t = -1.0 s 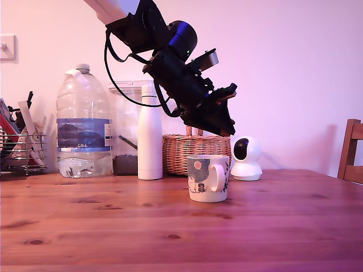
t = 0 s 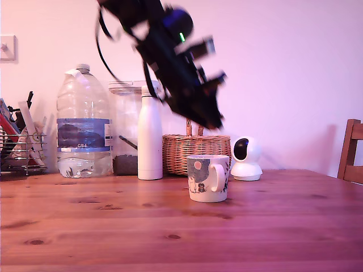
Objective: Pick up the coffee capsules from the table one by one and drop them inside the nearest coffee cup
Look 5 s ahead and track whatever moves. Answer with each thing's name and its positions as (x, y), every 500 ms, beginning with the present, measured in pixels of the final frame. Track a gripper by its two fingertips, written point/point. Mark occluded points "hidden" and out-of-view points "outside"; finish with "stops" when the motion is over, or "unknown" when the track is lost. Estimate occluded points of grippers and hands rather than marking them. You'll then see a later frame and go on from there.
copper coffee capsule: (214, 121) (207, 117) (200, 113) (197, 113) (202, 119) (208, 141) (205, 143) hidden hidden hidden hidden
gripper: (214, 132)/(221, 130) (190, 123)/(197, 123) (193, 119)/(199, 119) (192, 118)/(198, 118) (201, 126)/(207, 126) (204, 147)/(210, 148) (202, 149)/(209, 149) (200, 148)/(214, 149) (204, 145)/(223, 145) (212, 101)/(222, 99) (197, 30)/(197, 30)

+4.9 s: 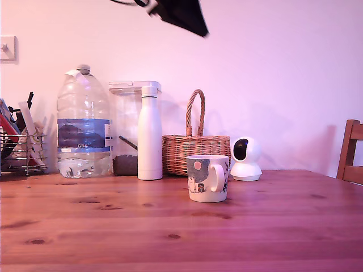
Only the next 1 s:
gripper: (204, 35)/(204, 35) (155, 19)/(155, 19) (109, 69)/(109, 69)

